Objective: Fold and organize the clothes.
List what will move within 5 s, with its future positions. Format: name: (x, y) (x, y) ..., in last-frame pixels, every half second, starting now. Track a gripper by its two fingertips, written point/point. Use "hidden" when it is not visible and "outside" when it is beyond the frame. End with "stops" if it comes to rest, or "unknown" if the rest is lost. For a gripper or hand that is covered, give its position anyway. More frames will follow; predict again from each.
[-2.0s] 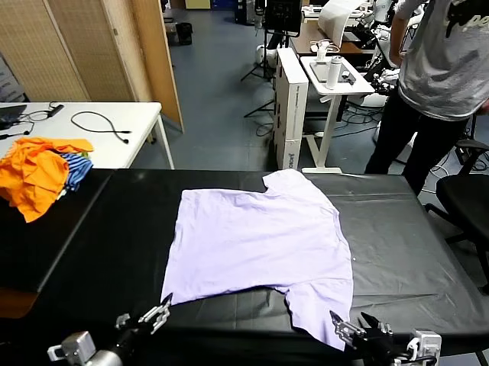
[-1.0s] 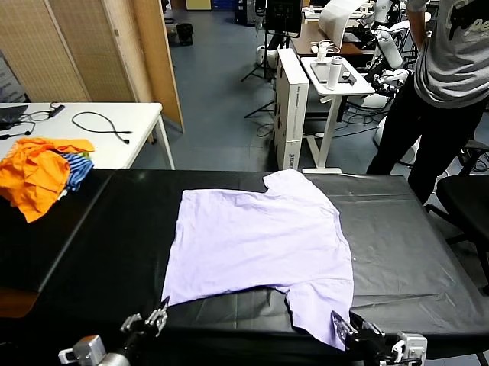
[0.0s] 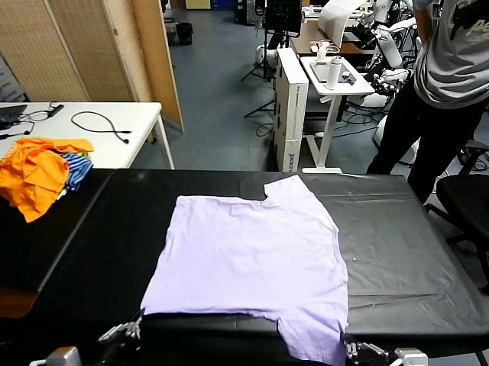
lavender T-shirt: (257, 264) (255, 265) (253, 248) (252, 241) (252, 240) (252, 240) (252, 240) (249, 250) (245, 262) stops
robot's left gripper: (140, 312)/(143, 311) (143, 292)/(146, 291) (149, 255)/(151, 255) (155, 251)/(157, 250) (147, 252)/(167, 250) (142, 264)/(172, 260) (144, 272)/(170, 268) (144, 281)/(147, 281) (135, 303)/(142, 302) (120, 283)/(155, 282) (140, 228)/(170, 228)
robot's right gripper: (330, 332)/(327, 332) (326, 276)/(323, 276) (325, 245)/(322, 245) (315, 240)/(313, 240) (341, 256)/(311, 261) (347, 275)/(318, 279) (333, 282)/(328, 282) (336, 298)/(333, 298) (350, 301)/(326, 305) (349, 252)/(317, 258) (339, 211)/(312, 214)

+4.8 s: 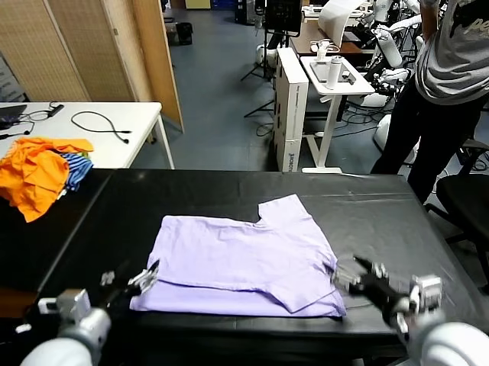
lavender T-shirt: (244, 265) (244, 265) (244, 265) (244, 265) (244, 265) (244, 265) (244, 265) (243, 267) (242, 273) (241, 279) (240, 282)
robot's left gripper: (135, 248)/(166, 247) (148, 217)/(175, 216) (159, 216)/(184, 216) (160, 216)/(185, 215) (164, 215)/(187, 214) (174, 217)/(177, 217) (172, 212)/(174, 212) (162, 217)/(164, 217) (161, 226)/(163, 226) (162, 248)/(164, 248) (156, 262)/(158, 262)
robot's right gripper: (347, 221)/(317, 225) (331, 206)/(305, 209) (321, 209)/(296, 211) (316, 207)/(292, 210) (308, 206)/(293, 208) (303, 208)/(300, 209) (307, 205)/(305, 205) (317, 208)/(315, 209) (324, 237)/(322, 238) (327, 263)/(324, 264) (322, 283)/(320, 284)

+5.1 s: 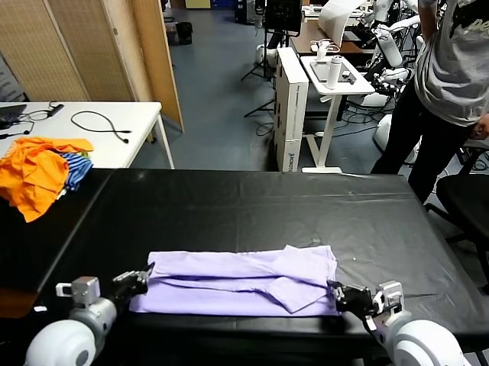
lavender T-shirt: (239, 283) (238, 284) (238, 284) (238, 284) (238, 284) (241, 278) (242, 274) (242, 274) (242, 274) (243, 274) (226, 271)
robot's left gripper: (155, 267)/(158, 267) (132, 279)/(163, 280) (139, 250)/(168, 248) (143, 252)/(170, 248) (151, 258)/(168, 255) (159, 248)/(162, 248) (149, 239)/(176, 237) (141, 255)/(168, 251) (142, 266)/(168, 261) (153, 268)/(166, 264) (144, 259)/(148, 259)
robot's right gripper: (324, 283)/(318, 284) (339, 262)/(309, 269) (341, 244)/(313, 245) (340, 247)/(312, 245) (327, 246)/(324, 246) (332, 242)/(324, 241) (350, 248)/(321, 247) (365, 263)/(335, 261) (367, 265)/(337, 263) (367, 262)/(336, 260) (366, 259)/(335, 257)

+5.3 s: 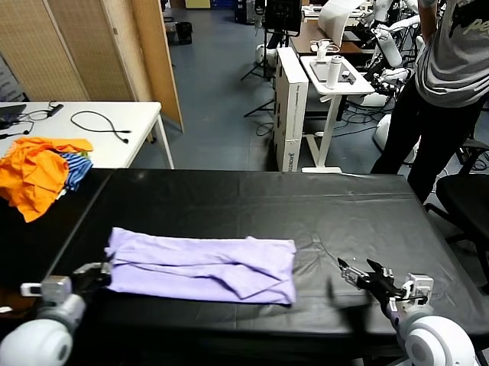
lavender T-shirt: (201, 268) (195, 265) (205, 265) (211, 266) (213, 267) stops
robot's left gripper: (104, 250)/(108, 250) (132, 247)/(136, 246) (206, 242)/(209, 241) (226, 247)/(229, 246) (237, 254)/(242, 253) (216, 240)/(242, 238) (172, 237)/(202, 233) (163, 240)/(192, 237) (160, 245)/(186, 241) (165, 257)/(187, 250) (171, 259)/(186, 252)
robot's right gripper: (359, 258)/(329, 257) (356, 256)/(326, 256) (354, 268)/(325, 269) (351, 269)/(321, 270) (341, 264)/(311, 267) (302, 255)/(274, 262) (266, 241)/(239, 251) (266, 239)/(239, 249) (305, 228)/(277, 234) (322, 231)/(292, 236) (322, 233)/(292, 238)

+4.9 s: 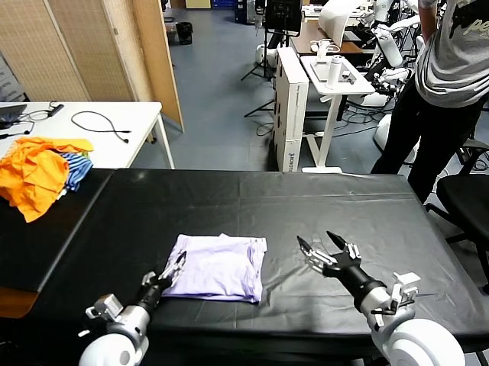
lavender T-shirt: (215, 268) (209, 267) (169, 263) (108, 249) (166, 249) (205, 254) (240, 262) (240, 262) (240, 262) (305, 249) (323, 248)
robot's left gripper: (168, 260)/(189, 252) (175, 257)/(178, 256) (122, 243)/(126, 243) (93, 226)/(98, 226) (201, 241)/(205, 241) (273, 248)/(276, 248) (269, 226)/(299, 231) (200, 213)/(229, 220) (180, 216)/(210, 222) (173, 219)/(204, 224) (176, 225)/(207, 230)
robot's right gripper: (322, 233)/(293, 238) (324, 234)/(294, 238) (325, 242)/(296, 246) (322, 248)/(293, 251) (317, 255)/(288, 259) (315, 259)/(286, 262) (308, 263)/(281, 267) (293, 264)/(267, 266) (282, 259)/(279, 259) (352, 248)/(349, 248) (374, 245)/(359, 245)

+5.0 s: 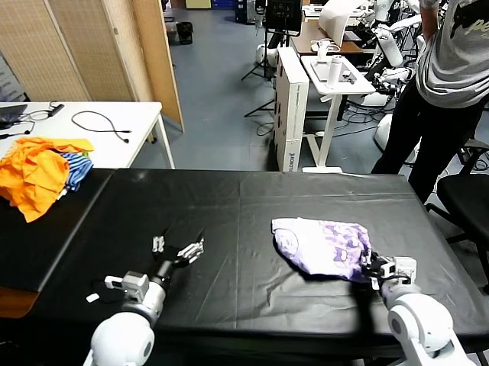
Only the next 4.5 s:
lavender T-shirt: (323, 248) (325, 248) (325, 248) (325, 248) (325, 248) (325, 248) (325, 248) (325, 247) (329, 245) (337, 245)
robot's left gripper: (176, 225)/(207, 230) (179, 223)/(209, 228) (177, 224)/(208, 229) (176, 227)/(207, 231) (176, 228)/(207, 233) (177, 231)/(208, 235) (178, 232)/(209, 237) (178, 234)/(209, 239) stops
robot's right gripper: (374, 245)/(359, 245) (367, 219)/(337, 241) (306, 240)/(300, 271) (304, 255)/(306, 284) (303, 245)/(305, 272) (291, 241)/(288, 268) (297, 241)/(292, 268) (292, 239)/(291, 259) (301, 246)/(300, 249) (304, 244)/(301, 246)

